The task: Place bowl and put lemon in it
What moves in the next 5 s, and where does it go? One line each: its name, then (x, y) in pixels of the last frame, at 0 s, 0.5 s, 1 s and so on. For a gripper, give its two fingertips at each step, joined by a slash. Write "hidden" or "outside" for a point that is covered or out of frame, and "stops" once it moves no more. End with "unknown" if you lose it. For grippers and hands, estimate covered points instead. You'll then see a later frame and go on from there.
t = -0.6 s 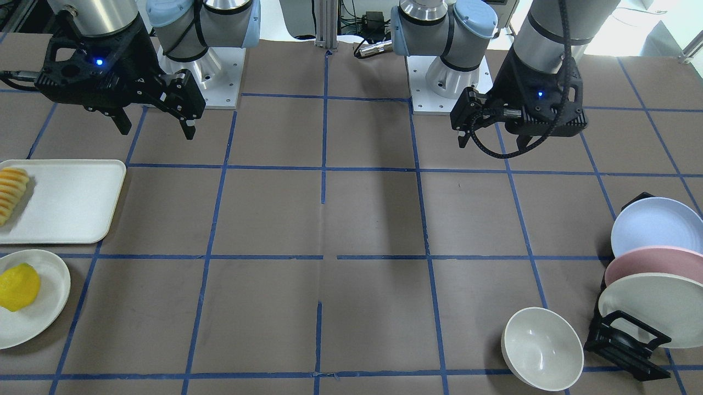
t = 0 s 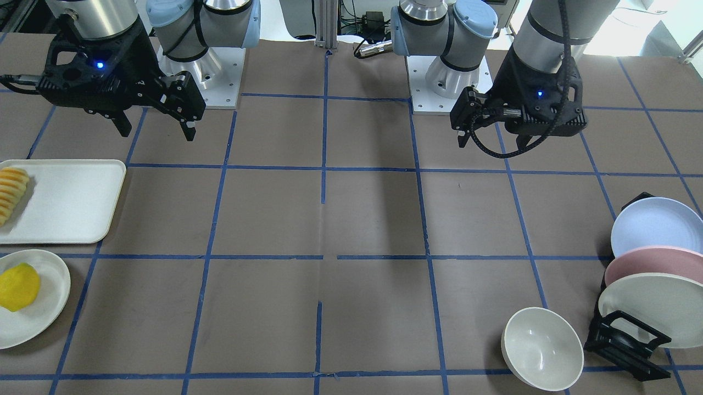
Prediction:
white bowl: (543, 349) (543, 349) (543, 349) (543, 349) (540, 349) (537, 349) (531, 346) (521, 340) (511, 333) (415, 309) (348, 287)
yellow lemon: (18, 286) (18, 286) (18, 286) (18, 286) (18, 286) (18, 286) (19, 265) (22, 216) (24, 168) (86, 151) (141, 157)
robot's left gripper: (515, 147)/(462, 145) (555, 188)/(503, 188) (596, 282)/(550, 281) (600, 333)/(556, 331) (591, 343)/(548, 340) (571, 347)/(538, 345) (558, 347)/(558, 347) (562, 345)/(562, 345) (558, 335)/(558, 335) (445, 320)/(445, 320) (364, 264)/(364, 264)
robot's right gripper: (191, 137)/(133, 133) (119, 162)/(59, 163) outside outside (36, 276)/outside (44, 281)/(6, 285) (35, 277)/(7, 280) (19, 204)/outside (41, 149)/(5, 149) (111, 149)/(74, 149) (187, 148)/(151, 146)

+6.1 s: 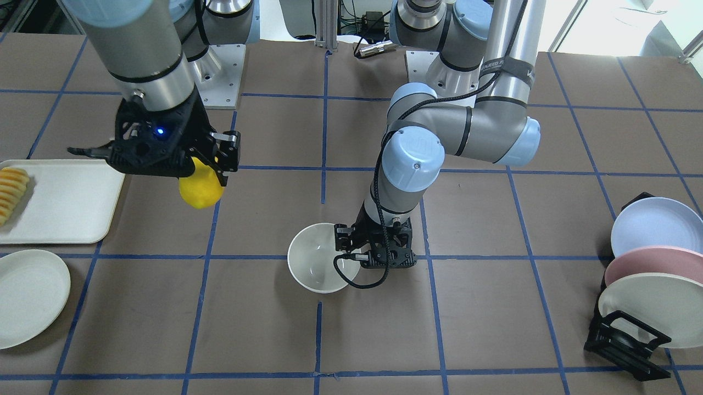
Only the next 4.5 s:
yellow lemon: (201, 184) (279, 244) (316, 262) (324, 264) stops
robot's left gripper: (373, 254)/(349, 254) (435, 215)/(387, 211) (481, 161)/(430, 154) (515, 150)/(462, 146) stops
robot's right gripper: (225, 180)/(191, 178) (298, 238)/(268, 236) (334, 257)/(307, 256) (336, 259)/(311, 257) (339, 257)/(306, 256) (332, 228)/(285, 226) (299, 157)/(245, 154) (256, 144)/(200, 140) (166, 142)/(106, 138) (161, 141)/(100, 137)

